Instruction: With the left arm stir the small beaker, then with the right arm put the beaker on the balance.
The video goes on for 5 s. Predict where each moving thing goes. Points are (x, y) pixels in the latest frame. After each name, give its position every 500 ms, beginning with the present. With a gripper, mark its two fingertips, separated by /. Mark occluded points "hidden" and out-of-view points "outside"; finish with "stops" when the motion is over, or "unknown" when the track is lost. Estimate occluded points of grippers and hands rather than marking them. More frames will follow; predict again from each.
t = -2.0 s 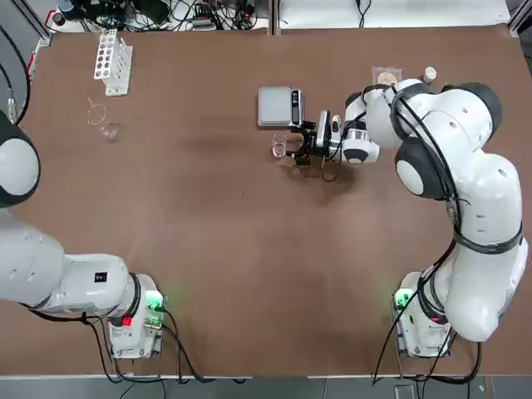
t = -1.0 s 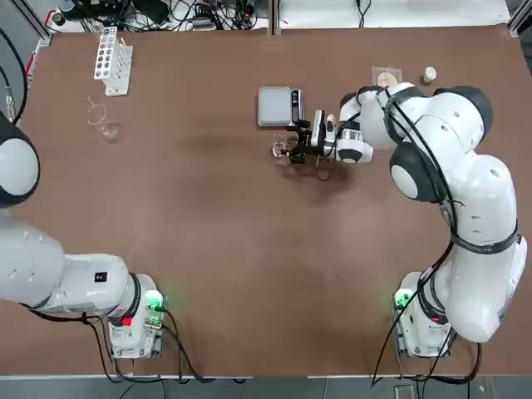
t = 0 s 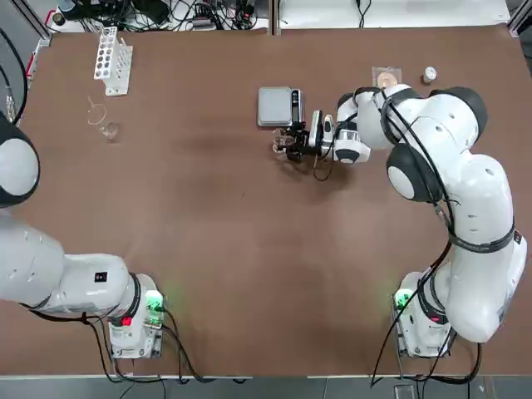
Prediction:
small clear glass beaker: (279, 144) (278, 142) (275, 138) (276, 121) (278, 104) (279, 94) stops
right gripper: (278, 148)/(281, 132) (277, 148)/(280, 132) (275, 144)/(278, 128) (276, 128)/(280, 112) (276, 111)/(281, 96) (277, 101)/(282, 86) (278, 100)/(284, 85) (279, 99)/(285, 84) (279, 99)/(286, 84) (280, 100)/(288, 81) (280, 101)/(289, 80)

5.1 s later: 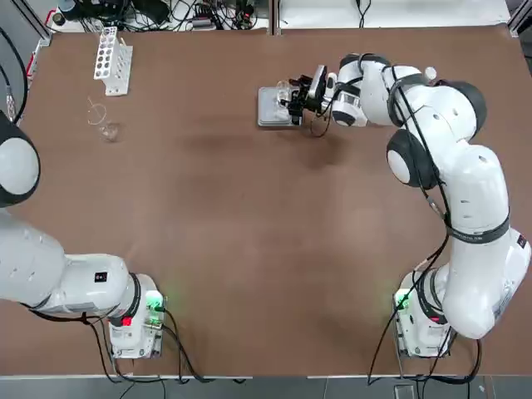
right gripper: (280, 101)/(289, 81) (283, 94)/(293, 74) (285, 86)/(297, 68) (288, 78)/(301, 62) (291, 66)/(306, 54) (294, 48)/(310, 41) (295, 32)/(312, 29) (297, 18)/(315, 18) (301, 10)/(318, 12) (313, 4)/(332, 12) (336, 12)/(359, 17)

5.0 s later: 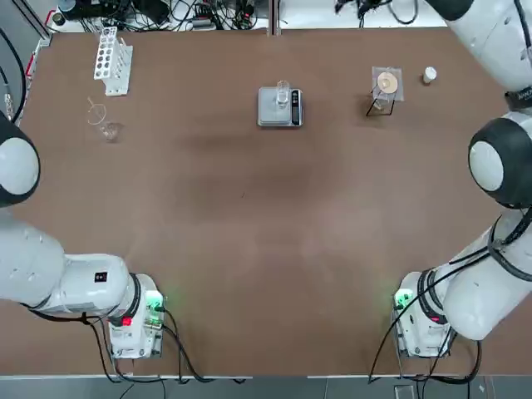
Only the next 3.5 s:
right gripper: (336, 12)/(359, 17) (366, 14)/(391, 16) outside outside outside outside (460, 3)/(495, 5) (459, 4)/(494, 7)

